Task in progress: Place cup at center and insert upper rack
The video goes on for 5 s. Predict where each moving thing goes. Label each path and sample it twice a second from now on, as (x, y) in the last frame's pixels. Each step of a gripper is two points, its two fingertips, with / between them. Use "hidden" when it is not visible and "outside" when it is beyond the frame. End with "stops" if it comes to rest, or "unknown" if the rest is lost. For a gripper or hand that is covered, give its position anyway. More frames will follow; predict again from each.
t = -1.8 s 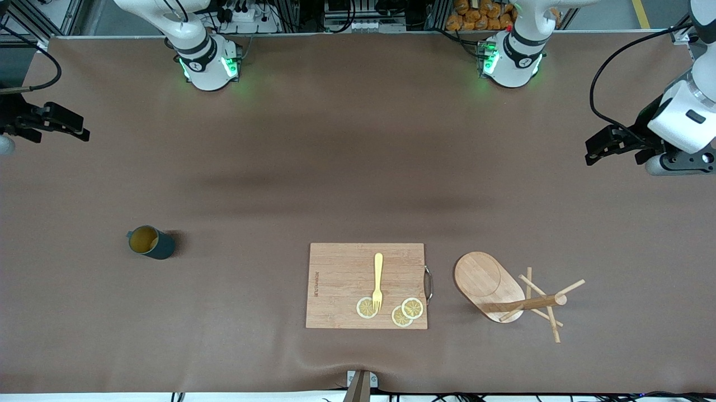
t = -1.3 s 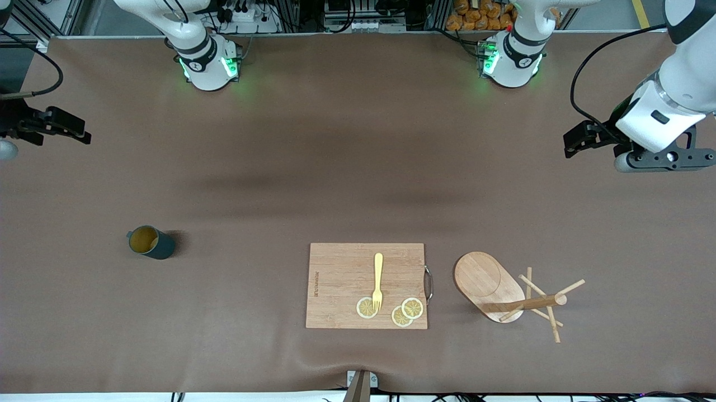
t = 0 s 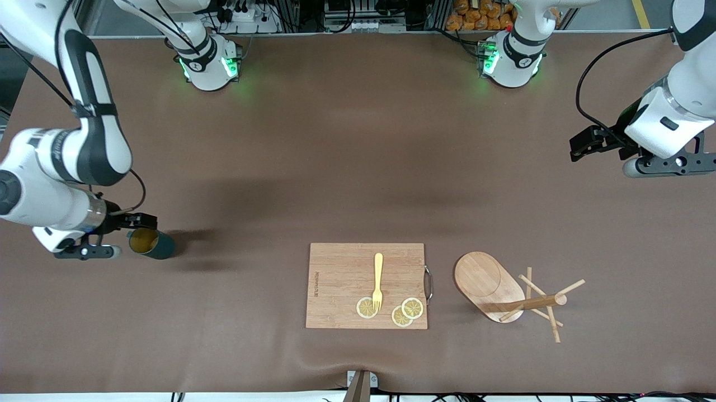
dark teal mug: (151, 242) (151, 242) (151, 242) (151, 242) (152, 245) (160, 250) (186, 255) (256, 228) (308, 187) (351, 150) (365, 141)
robot's left gripper: (573, 158)/(618, 156) (574, 158)/(619, 156) (578, 159)/(622, 156) (579, 160)/(623, 156) (579, 160)/(624, 156) (579, 161)/(623, 157) (585, 163)/(628, 158) stops
robot's right gripper: (121, 226)/(154, 226) (135, 239)/(166, 238) (142, 242)/(172, 241) (155, 244)/(170, 243) (162, 245)/(163, 245) (169, 249)/(170, 249) (195, 250)/(197, 250) (266, 222)/(267, 222) (328, 183)/(330, 183) (364, 147)/(365, 147) (380, 139)/(381, 140)

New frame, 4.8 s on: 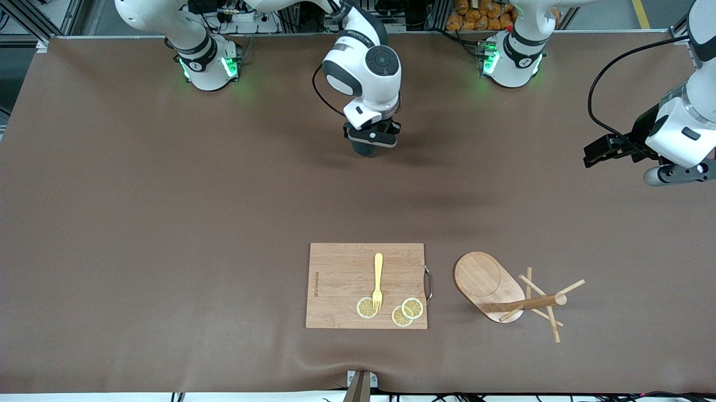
robot's left gripper: (587, 164)/(631, 159) (585, 170)/(629, 165) (585, 171)/(629, 165) (585, 171)/(629, 166) (585, 171)/(629, 166) (576, 172)/(618, 164) (524, 167)/(561, 151) (468, 169)/(501, 145) (412, 158)/(441, 132) (358, 134)/(384, 108) (333, 127)/(354, 103)
robot's right gripper: (376, 138)/(378, 138) (379, 142)/(381, 143) (376, 147)/(378, 147) (367, 146)/(389, 149) (361, 152)/(393, 155) (290, 134)/(329, 140) (175, 132)/(221, 133) (74, 154)/(122, 150) (52, 161)/(92, 157) (34, 169)/(77, 166) (22, 171)/(68, 168)

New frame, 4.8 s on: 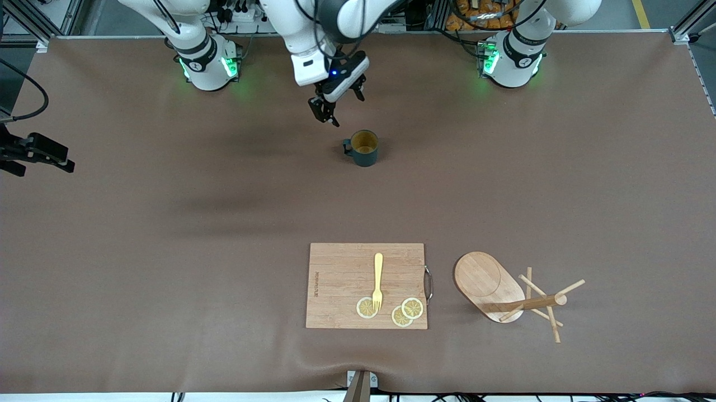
dark teal mug: (364, 148) (364, 148) (364, 148) (364, 148) (364, 148) (364, 148) (364, 148) (364, 148) (363, 149) (357, 150) (348, 154)
robot's left gripper: (336, 124)/(359, 100) (328, 135)/(347, 113) (329, 148)/(347, 128) (333, 156)/(349, 135) (332, 154)/(346, 133) (337, 153)/(348, 130) (343, 156)/(352, 133) (348, 152)/(353, 139) (348, 149)/(351, 142) (345, 149)/(347, 144) (329, 153)/(332, 147)

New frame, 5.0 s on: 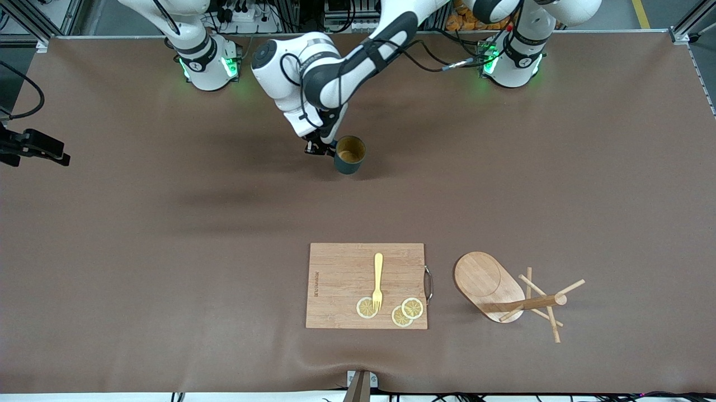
dark teal mug: (348, 154) (354, 172) (378, 195) (402, 219) (436, 240) (461, 255) (483, 255) (498, 257) (503, 259) (508, 261) (513, 262)
robot's left gripper: (330, 153)/(332, 147) (332, 168)/(335, 162) (354, 186)/(357, 179) (381, 208)/(385, 201) (417, 226)/(421, 218) (452, 238)/(455, 230) (483, 230)/(484, 223) (505, 244)/(504, 237) (508, 248)/(507, 241) (512, 247)/(511, 240) (518, 245)/(517, 239)

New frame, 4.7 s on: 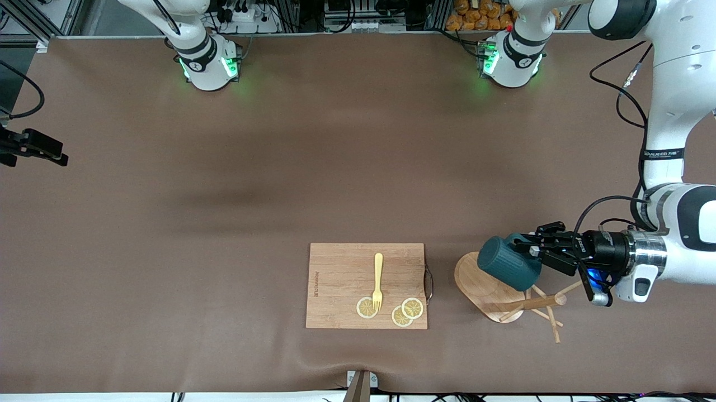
dark teal mug: (510, 261) (514, 262) (518, 262) (523, 266) (525, 268) (528, 269) (526, 276) (519, 285) stops
robot's left gripper: (516, 246)/(515, 240) (519, 246)/(517, 240) (524, 247)/(523, 241) (529, 249)/(527, 243) (530, 251)/(528, 245) (534, 252)/(532, 247) (537, 254)/(535, 248) (541, 260)/(535, 245) (555, 263)/(545, 240) (564, 239)/(572, 224) (585, 208)/(617, 203)

